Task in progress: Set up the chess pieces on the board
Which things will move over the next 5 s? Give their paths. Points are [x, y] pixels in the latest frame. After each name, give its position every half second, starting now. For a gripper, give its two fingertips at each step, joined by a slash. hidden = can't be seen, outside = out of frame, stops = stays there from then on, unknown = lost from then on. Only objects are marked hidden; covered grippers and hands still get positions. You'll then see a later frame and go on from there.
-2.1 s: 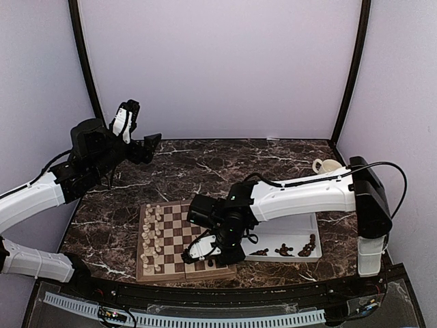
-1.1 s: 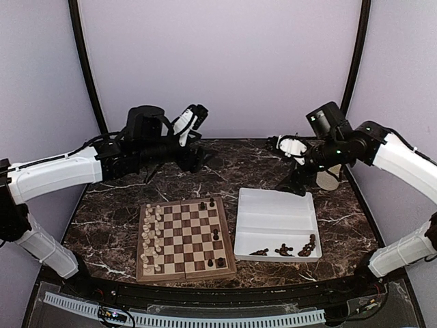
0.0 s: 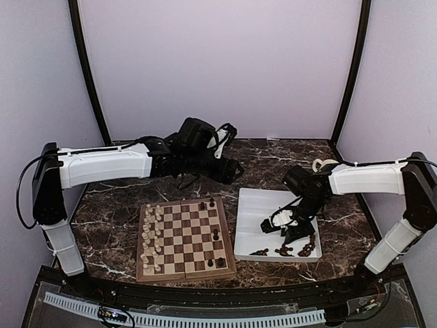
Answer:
dark chess pawn: [264, 251] [264, 252] [264, 252] [261, 251] [256, 247] [251, 243] [251, 241] [252, 240] [255, 229] [254, 219] [251, 209]
dark chess pawn: [254, 254] [254, 254] [254, 254] [249, 253] [246, 252] [243, 249] [243, 243] [244, 242] [252, 239] [257, 240] [261, 242]
tall dark chess piece: [260, 253] [260, 253] [260, 253] [256, 253] [250, 249] [246, 246] [245, 249] [246, 248] [249, 246] [254, 247] [259, 249]
robot's left gripper: [225, 164]/[242, 172] [215, 159]/[232, 164] [215, 161]/[232, 166] [212, 160]/[230, 165] [212, 159]/[230, 163] [212, 158]/[230, 163] [213, 162]/[231, 167] [212, 166]/[229, 171] [212, 166]/[229, 171] [224, 189]/[237, 197] [242, 203]/[251, 207]
robot's right gripper: [286, 243]/[283, 235] [286, 250]/[281, 241] [281, 251]/[276, 243] [272, 258]/[266, 250] [258, 252]/[254, 240] [252, 247]/[250, 238] [257, 241]/[256, 237] [252, 244]/[250, 237] [257, 236]/[257, 233] [261, 221]/[261, 218] [255, 200]/[255, 197]

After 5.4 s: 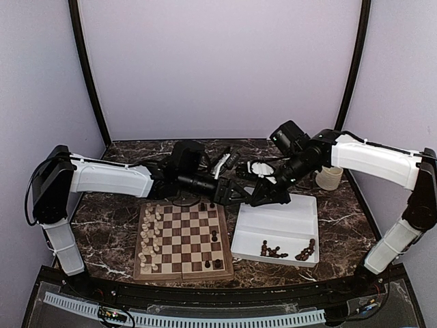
dark chess pawn: [249, 201] [248, 200] [246, 196] [244, 163] [245, 149] [247, 147] [248, 147] [247, 146] [244, 148] [229, 158] [202, 200]
robot's left gripper: [245, 197]/[250, 199] [245, 196]/[250, 197] [245, 197]/[246, 197] [241, 166]/[243, 167] [238, 149]/[240, 151] [239, 148]/[241, 149] [241, 148]/[243, 149] [241, 147]/[243, 148] [240, 147]/[243, 148] [221, 146]/[233, 151] [161, 137]/[178, 142]
robot's right gripper: [252, 205]/[252, 201] [251, 203]/[251, 199] [251, 201]/[251, 192] [262, 142]/[266, 137] [254, 145]/[251, 150] [251, 144]/[248, 148] [249, 143]/[247, 147] [247, 145]/[247, 147] [247, 146]/[246, 147] [237, 146]/[237, 145] [204, 193]/[204, 191]

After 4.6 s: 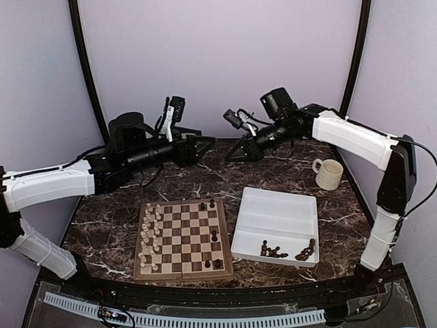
dark chess pawn: [226, 161] [202, 203] [203, 215] stops
dark chess pawn: [275, 249] [275, 249] [275, 249] [275, 249] [275, 249] [275, 249] [275, 249] [275, 249] [275, 249] [273, 249] [266, 234]
robot's left gripper: [200, 134]/[214, 140] [153, 142]/[171, 147] [145, 145]/[163, 150] [147, 147]/[165, 152] [151, 149]/[168, 155] [154, 152]/[171, 157] [168, 146]/[185, 152] [195, 152]/[209, 158] [198, 151]/[212, 156] [198, 152]/[211, 157] [205, 162]/[218, 167]
robot's right gripper: [226, 160]/[227, 159] [200, 205]/[201, 203] [202, 215]/[202, 213] [202, 214]/[202, 212] [202, 216]/[204, 209] [201, 216]/[203, 206] [233, 198]/[235, 189] [281, 246]/[279, 237] [278, 249]/[275, 242] [276, 251]/[275, 248] [272, 235]/[271, 232]

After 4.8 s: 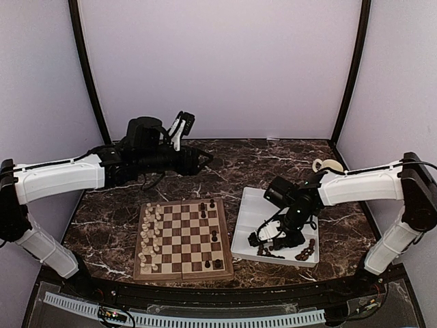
dark chess pawn: [272, 249] [259, 215] [243, 194] [243, 193] [246, 186] [257, 168] [255, 160] [251, 158] [239, 165] [227, 172] [214, 192]
robot's left gripper: [199, 154]/[212, 158] [215, 175]/[226, 180] [230, 192]/[237, 193] [238, 190]/[243, 190] [242, 191]/[244, 191] [242, 177]/[243, 177] [240, 152]/[241, 153] [244, 158]/[246, 158] [246, 158]/[248, 158] [230, 156]/[239, 160] [159, 146]/[175, 148]
robot's right gripper: [277, 247]/[276, 245] [263, 217]/[263, 214] [247, 196]/[247, 193] [246, 196]/[246, 193] [246, 195]/[246, 192] [263, 164]/[265, 158] [256, 160]/[254, 162] [254, 156]/[252, 158] [251, 158]/[250, 160] [243, 149]/[243, 149] [209, 200]/[209, 198]

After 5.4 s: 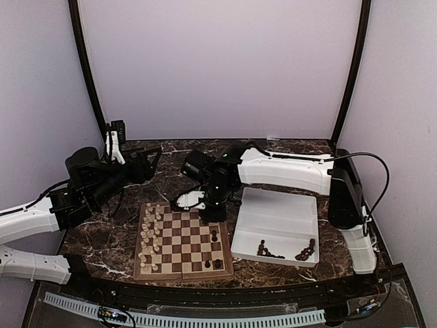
dark chess pawn: [262, 244] [262, 244] [262, 244] [262, 244] [262, 244] [262, 244] [262, 244] [261, 244] [259, 244] [257, 244] [248, 244]
tall dark chess piece: [260, 251] [260, 251] [260, 251] [260, 251] [260, 251] [260, 251] [260, 251] [260, 251] [256, 250] [252, 249] [252, 244]
robot's left gripper: [144, 149]/[161, 150] [141, 153]/[158, 153] [142, 153]/[159, 154] [144, 155]/[161, 156] [145, 157]/[161, 158] [145, 157]/[162, 158] [149, 152]/[166, 154] [199, 162]/[212, 168] [206, 161]/[218, 167] stops
robot's right gripper: [206, 221]/[206, 218] [206, 223]/[206, 221] [206, 224]/[206, 221] [206, 226]/[206, 217] [204, 223]/[204, 217] [203, 223]/[203, 218] [207, 209]/[207, 198] [271, 237]/[269, 229] [264, 245]/[261, 239] [263, 246]/[259, 240] [262, 248]/[258, 241]

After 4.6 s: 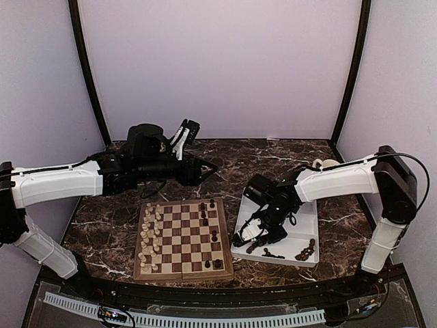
dark chess pawn: [256, 244] [246, 243] [244, 243] [243, 242] [245, 238] [244, 203] [239, 195] [237, 194] [235, 194] [222, 201] [208, 219]
tall dark chess piece: [251, 249] [252, 243] [252, 241] [251, 241] [252, 238] [251, 206] [247, 199] [249, 202] [251, 205] [253, 207] [253, 208]
robot's left gripper: [204, 162]/[217, 169] [204, 162]/[217, 169] [204, 161]/[216, 167] [203, 162]/[215, 168] [203, 162]/[215, 168] [214, 177]/[224, 184] [230, 193]/[237, 197] [241, 191]/[243, 192] [240, 192]/[241, 192] [217, 194]/[219, 196] [208, 217]/[210, 219]
robot's right gripper: [262, 246]/[258, 240] [261, 248]/[257, 241] [257, 242]/[254, 235] [257, 244]/[253, 236] [257, 241]/[256, 237] [255, 209]/[255, 205] [251, 203]/[251, 199] [252, 204]/[251, 200] [252, 205]/[252, 202] [257, 213]/[256, 210] [256, 212]/[256, 209]

